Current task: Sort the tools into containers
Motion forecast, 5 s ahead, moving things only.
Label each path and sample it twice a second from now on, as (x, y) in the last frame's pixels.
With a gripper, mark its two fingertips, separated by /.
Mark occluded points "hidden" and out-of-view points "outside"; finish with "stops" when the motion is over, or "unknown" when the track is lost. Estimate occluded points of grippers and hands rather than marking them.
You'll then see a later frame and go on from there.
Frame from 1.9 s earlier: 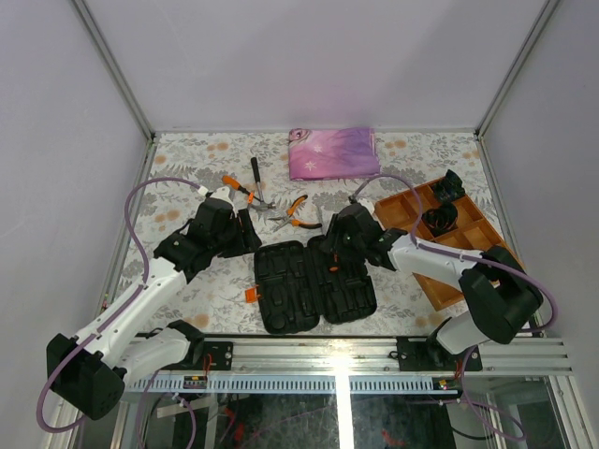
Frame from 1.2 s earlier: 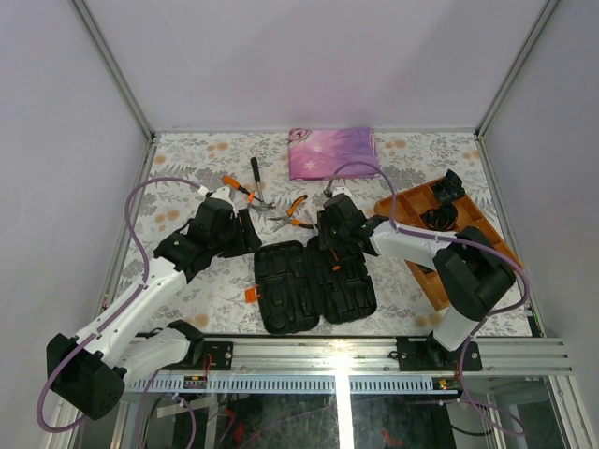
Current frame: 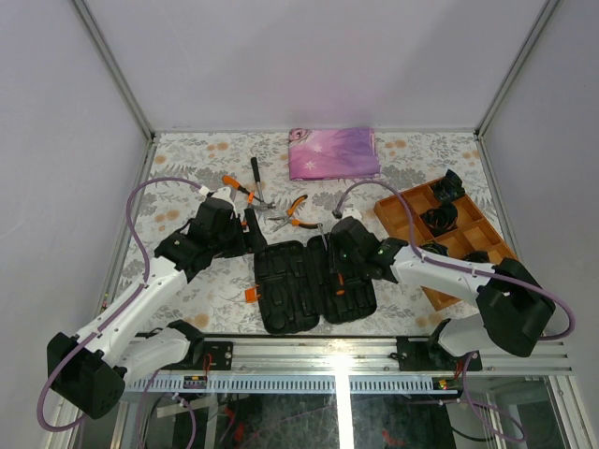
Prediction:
black-and-orange screwdriver with silver shaft: (330, 261) (327, 278) (327, 284) (327, 287) (327, 287) (327, 287) (326, 287) (321, 287) stops
robot's left gripper: (237, 245)/(264, 241) (236, 246)/(266, 241) (237, 246)/(267, 241) (237, 246)/(267, 241) (244, 243)/(274, 236) (245, 228)/(273, 217) (245, 228)/(273, 217) (245, 231)/(274, 221) (262, 242)/(291, 235) (288, 242)/(314, 239) (298, 250)/(312, 249)
robot's right gripper: (326, 264)/(332, 263) (321, 281)/(328, 280) (322, 286)/(329, 286) (323, 284)/(333, 284) (327, 280)/(342, 279) (333, 269)/(361, 266) (346, 285)/(372, 284) (341, 284)/(367, 283) (345, 283)/(373, 281) (330, 281)/(347, 281) (324, 287)/(330, 287)

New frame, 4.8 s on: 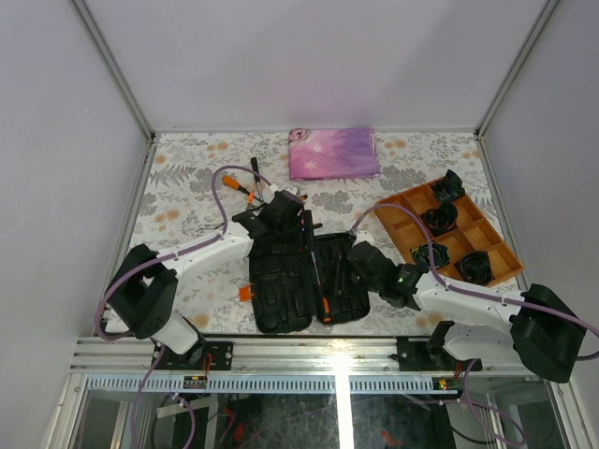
robot's left gripper: (294, 248)/(314, 246) (307, 250)/(317, 249) (310, 253)/(316, 252) (308, 254)/(312, 254) (309, 253)/(311, 253) (308, 252)/(310, 252) (308, 252)/(310, 252) (309, 256)/(310, 255) (309, 255)/(311, 254) (313, 253)/(315, 252) (312, 260)/(320, 261)
robot's right gripper: (325, 286)/(334, 286) (323, 289)/(327, 289) (323, 290)/(326, 290) (323, 294)/(326, 294) (321, 293)/(323, 293) (320, 292)/(320, 292) (320, 291)/(320, 291) (322, 292)/(322, 292) (319, 291)/(319, 291) (326, 295)/(330, 294) (343, 284)/(350, 283)

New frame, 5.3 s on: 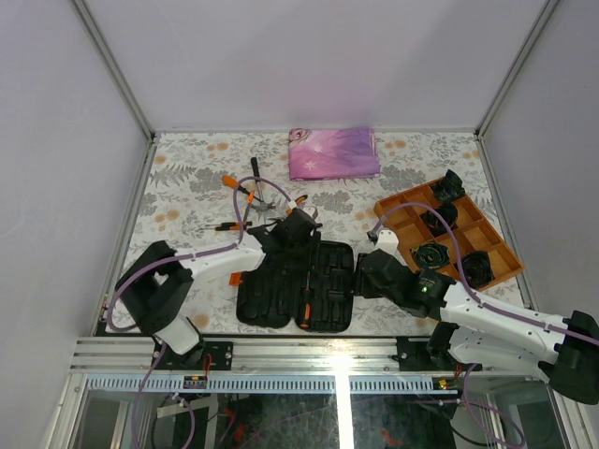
black tool case: (296, 284) (296, 284) (296, 284) (298, 284) (301, 284) (305, 284) (309, 284) stops
black-and-orange screwdriver with silver shaft: (308, 292) (308, 292) (308, 292) (310, 292) (311, 292) (315, 292) (319, 292) stops
robot's left gripper: (306, 265)/(319, 266) (296, 274)/(305, 275) (301, 301)/(307, 301) (302, 301)/(307, 302) (303, 302)/(307, 302) (310, 302)/(314, 302) (314, 301)/(317, 301) stops
robot's right gripper: (351, 281)/(359, 281) (348, 271)/(352, 271) (333, 260)/(336, 260) (327, 261)/(330, 261) (313, 254)/(314, 254) (312, 255)/(313, 255) (321, 251)/(322, 251) (325, 255)/(327, 255) (325, 255)/(325, 255) (321, 252)/(321, 252) (328, 248)/(328, 248)

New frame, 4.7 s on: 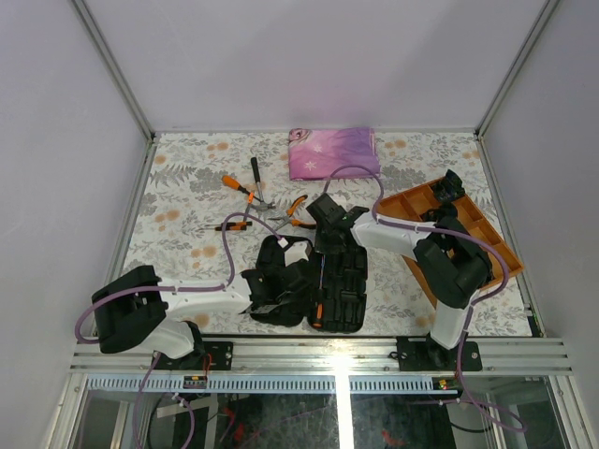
robot's left gripper: (315, 302)/(318, 301) (317, 301)/(320, 301) (318, 301)/(321, 301) (318, 301)/(321, 301) (318, 302)/(321, 302) (319, 301)/(322, 301) (319, 302)/(321, 302) (313, 299)/(317, 299) (290, 253)/(301, 253) (233, 209)/(247, 201) (220, 188)/(233, 178)
robot's right gripper: (321, 251)/(321, 251) (328, 244)/(328, 244) (330, 253)/(330, 253) (329, 256)/(329, 256) (328, 258)/(328, 258) (329, 260)/(329, 260) (330, 263)/(330, 263) (325, 257)/(327, 258) (336, 235)/(348, 236) (356, 256)/(373, 257) (361, 265)/(380, 267)

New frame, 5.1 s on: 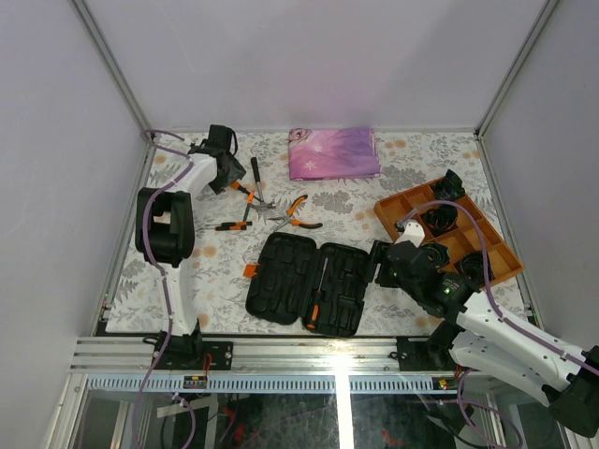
large orange-handled screwdriver: (246, 192) (246, 192) (245, 191) (240, 189) (241, 193) (282, 232) (305, 253) (309, 253) (333, 241) (342, 265) (340, 272)
small precision screwdriver: (247, 210) (247, 210) (246, 209) (244, 210) (253, 221) (253, 221) hidden hidden hidden hidden hidden
robot's left gripper: (218, 188)/(231, 178) (216, 185)/(229, 174) (221, 185)/(226, 181) (214, 170)/(219, 165) (214, 174)/(220, 169) (273, 216)/(279, 214) (301, 236)/(307, 236) (299, 235)/(308, 235) (284, 226)/(305, 226) (280, 229)/(303, 233) (289, 239)/(313, 249)
robot's right gripper: (361, 266)/(381, 268) (361, 268)/(381, 270) (360, 272)/(380, 274) (363, 271)/(383, 273) (361, 258)/(384, 256) (325, 253)/(345, 238) (295, 264)/(308, 250) (304, 256)/(304, 255) (327, 241)/(329, 239) (329, 267)/(329, 264) (335, 275)/(334, 272)

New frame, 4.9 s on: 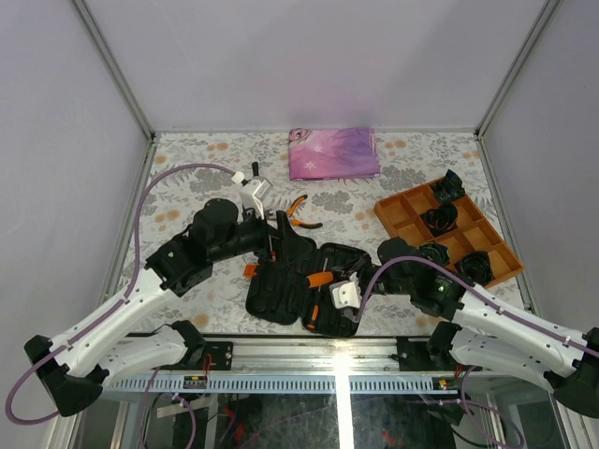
large orange-handled screwdriver: (342, 272) (336, 270) (333, 270) (328, 260) (321, 246) (319, 243) (320, 242) (320, 241) (328, 239) (349, 241) (353, 252)
robot's left gripper: (288, 237)/(312, 245) (299, 261)/(321, 273) (317, 282)/(323, 286) (312, 273)/(318, 277) (305, 262)/(311, 265) (304, 260)/(310, 263) (308, 259)/(314, 261) (311, 260)/(316, 262) (311, 262)/(319, 266) (308, 263)/(322, 270) (289, 254)/(304, 256)
robot's right gripper: (333, 274)/(332, 271) (335, 272)/(334, 269) (331, 270)/(329, 267) (336, 274)/(329, 256) (333, 261)/(345, 235) (336, 237)/(358, 235) (325, 233)/(341, 242) (313, 240)/(316, 244) (316, 242)/(316, 243) (351, 245)/(353, 246) (351, 256)/(353, 256)

